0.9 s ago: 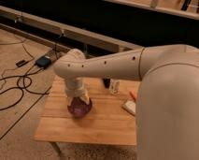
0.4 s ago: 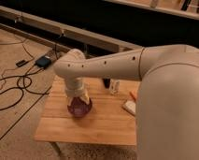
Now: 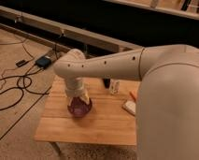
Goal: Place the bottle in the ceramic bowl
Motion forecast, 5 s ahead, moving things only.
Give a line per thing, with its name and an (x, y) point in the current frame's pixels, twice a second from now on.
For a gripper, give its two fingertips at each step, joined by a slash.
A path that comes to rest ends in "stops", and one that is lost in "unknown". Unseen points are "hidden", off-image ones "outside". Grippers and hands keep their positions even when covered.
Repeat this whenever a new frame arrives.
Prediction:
robot's right gripper: (70, 106)/(89, 104) (70, 106)/(89, 104) (70, 106)/(89, 104) (70, 106)/(89, 104) (75, 105)/(94, 103) (88, 102)/(106, 99) (95, 99)/(112, 96) (102, 96)/(118, 93) (108, 93)/(124, 90) (111, 92)/(126, 89) (108, 89)/(122, 86)

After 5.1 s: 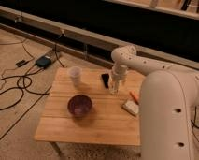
small white bottle: (115, 85) (114, 85) (113, 84) (113, 85) (108, 84) (97, 89) (91, 94) (86, 100) (81, 105) stops
robot's right gripper: (108, 88)/(122, 85) (109, 85)/(123, 82) (112, 82)/(116, 81) (114, 82)/(115, 82) (106, 84)/(107, 84) (93, 87)/(94, 87) (86, 91)/(87, 90) (84, 97)/(85, 97) (80, 102)/(84, 101) (74, 103)/(88, 100) (72, 102)/(90, 99)

